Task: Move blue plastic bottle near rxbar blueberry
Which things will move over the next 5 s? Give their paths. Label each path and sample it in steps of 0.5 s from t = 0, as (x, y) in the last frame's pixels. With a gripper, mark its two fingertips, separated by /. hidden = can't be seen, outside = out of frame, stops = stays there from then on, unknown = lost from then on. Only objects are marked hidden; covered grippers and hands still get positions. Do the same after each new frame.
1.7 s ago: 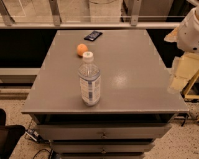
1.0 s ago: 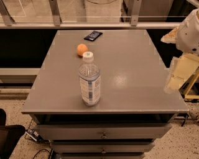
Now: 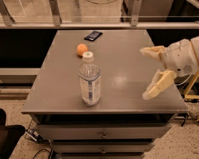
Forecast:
clear plastic bottle with white cap: (90, 80) (90, 80) (90, 80) (90, 80) (90, 80) (90, 80) (90, 80) (89, 80) (88, 74) (89, 64) (92, 48)
robot gripper: (141, 51)/(145, 97) (126, 53)/(131, 100) (116, 55)/(121, 101) (107, 55)/(110, 100) (98, 55)/(100, 96) (91, 56)/(92, 90) (87, 61)/(85, 83) (86, 61)/(83, 82) (86, 56)/(83, 77) (86, 46)/(84, 65) (89, 31)/(88, 46)

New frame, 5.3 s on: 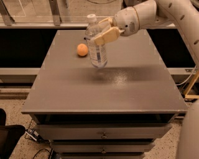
clear plastic bottle with white cap: (96, 43) (103, 29) (112, 12) (113, 12) (110, 13) (107, 16) (107, 19) (106, 21) (106, 24) stops
robot gripper: (92, 27)/(91, 41) (100, 15)/(98, 26) (108, 0)/(105, 7) (109, 0)/(106, 7) (105, 2)/(103, 9) (102, 5)/(100, 12) (102, 8)/(100, 15) (102, 11)/(100, 18) (103, 14)/(100, 20) stops

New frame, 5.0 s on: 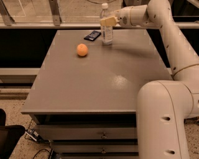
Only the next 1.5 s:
robot gripper: (102, 15)/(100, 22) (101, 16)/(98, 24) (102, 14)/(97, 27) (104, 13)/(96, 29)

